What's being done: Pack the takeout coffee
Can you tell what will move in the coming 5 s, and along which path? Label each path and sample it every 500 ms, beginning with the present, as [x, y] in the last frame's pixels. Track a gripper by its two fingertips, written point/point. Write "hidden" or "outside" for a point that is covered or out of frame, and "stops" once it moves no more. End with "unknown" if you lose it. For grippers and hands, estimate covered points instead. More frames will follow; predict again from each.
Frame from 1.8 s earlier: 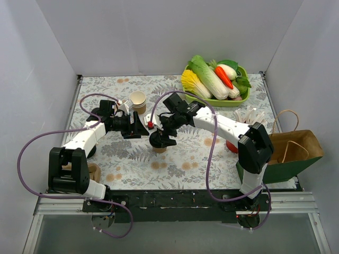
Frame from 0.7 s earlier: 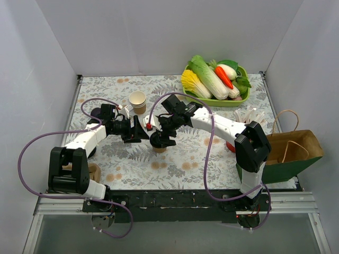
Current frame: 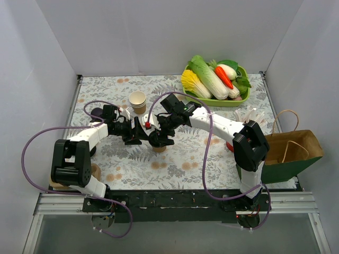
robot's left gripper: [142, 143]/[150, 139] [143, 143]/[150, 139] [144, 143]/[151, 139] [144, 143]/[151, 139] [144, 143]/[151, 139] [144, 144]/[151, 140] [144, 144]/[151, 140] [145, 145]/[152, 140] stops
robot's right gripper: [160, 146]/[157, 131] [161, 148]/[158, 132] [161, 147]/[159, 131] [160, 146]/[160, 131] [160, 134]/[164, 121] [164, 135]/[168, 131] [165, 138]/[168, 136] [167, 140]/[169, 139] [167, 140]/[169, 140] [167, 140]/[169, 141] [164, 134]/[168, 131]

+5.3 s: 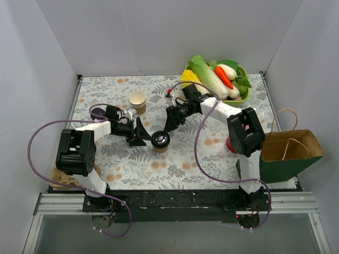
robot's left gripper: [147, 144]/[152, 139] [147, 136]/[153, 131] [148, 137]/[154, 131] [148, 137]/[153, 131] [147, 138]/[153, 132] [147, 137]/[152, 132] [146, 145]/[151, 139] [146, 147]/[152, 141] [147, 149]/[152, 142] [148, 149]/[152, 142] [147, 144]/[153, 139]
robot's right gripper: [164, 132]/[168, 129] [167, 134]/[171, 128] [162, 135]/[163, 123] [159, 141]/[155, 127] [162, 146]/[156, 133] [160, 144]/[154, 130] [160, 145]/[155, 131] [161, 144]/[156, 131] [161, 145]/[157, 132] [161, 145]/[157, 132] [163, 143]/[159, 129]

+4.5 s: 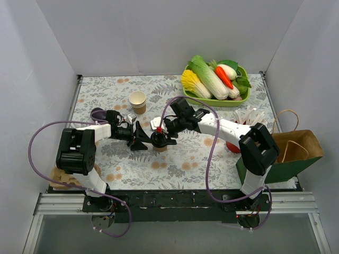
robot's left gripper: [148, 149]/[152, 143] [147, 145]/[153, 139] [148, 132]/[154, 129] [156, 125]/[165, 133] [153, 123]/[165, 134] [154, 124]/[165, 134] [153, 126]/[164, 137] stops
robot's right gripper: [161, 145]/[157, 132] [163, 143]/[159, 129] [163, 140]/[161, 127] [173, 117]/[177, 103] [184, 111]/[191, 100] [185, 113]/[192, 102] stops

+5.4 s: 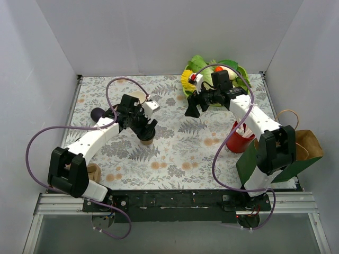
brown coffee cup with black lid: [146, 135] [126, 129] [120, 127] stops
robot's left gripper: [142, 126]/[151, 135] [116, 120]/[128, 126] [114, 116]/[130, 122] [115, 100]/[131, 105] [70, 141]/[92, 141] [65, 165]/[84, 162] [67, 155]/[83, 161] [75, 147]/[76, 161] [77, 125]/[78, 141] [82, 151]/[88, 161] [82, 162]/[91, 170]
robot's right gripper: [185, 114]/[192, 104] [185, 114]/[192, 104] [194, 114]/[203, 103] [217, 116]/[227, 103] [199, 115]/[206, 104] [186, 115]/[191, 105] [188, 122]/[192, 112] [188, 121]/[193, 112] [190, 125]/[195, 115] stops

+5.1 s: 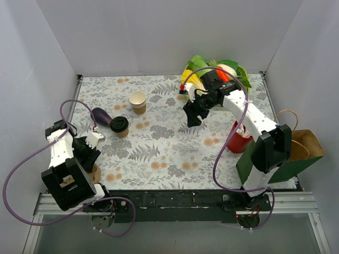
cardboard cup carrier: [75, 176] [77, 175] [78, 174] [79, 174] [79, 174] [79, 174] [79, 173] [79, 171] [79, 161] [84, 138] [98, 121]
robot's left gripper: [83, 163]/[91, 171] [84, 159]/[92, 165] [85, 153]/[96, 159] [79, 158]/[86, 165] [76, 166]/[80, 174] [78, 168]/[81, 174] [78, 171]/[81, 178] [76, 169]/[78, 174] [75, 153]/[79, 158] [73, 136]/[78, 139] [113, 112]/[117, 115]
robot's right gripper: [188, 126]/[193, 117] [188, 126]/[193, 117] [187, 125]/[192, 116] [187, 126]/[192, 117] [187, 127]/[192, 118] [187, 127]/[192, 118] [187, 127]/[192, 118] [187, 127]/[192, 118] [184, 126]/[189, 117] [183, 119]/[189, 111] [239, 68]/[250, 61]

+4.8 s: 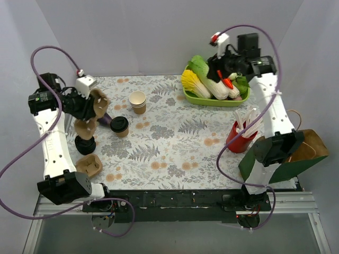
cardboard cup carrier: [92, 114] [111, 134] [130, 154] [137, 157] [137, 161] [133, 164] [132, 165] [132, 165] [126, 167] [123, 167] [123, 165]
green paper bag: [283, 157] [282, 157] [282, 158] [279, 152] [278, 151] [278, 153] [255, 152] [224, 158] [203, 141] [187, 124] [184, 120]
robot's left gripper: [91, 111]/[96, 114] [131, 128]/[133, 131] [131, 150]/[133, 154] [138, 153]/[141, 157] [138, 158]/[140, 161] [134, 162]/[136, 165] [134, 162]/[136, 166] [133, 162]/[136, 166] [127, 165]/[130, 168] [123, 164]/[127, 167] [123, 160]/[129, 164]
robot's right gripper: [208, 76]/[216, 68] [249, 82]/[264, 73] [256, 98]/[270, 87] [275, 136]/[285, 122] [268, 141]/[275, 127] [264, 144]/[266, 139] [254, 133]/[254, 133] [230, 133]/[230, 133] [196, 115]/[196, 115] [198, 101]/[198, 101] [187, 96]/[191, 91]

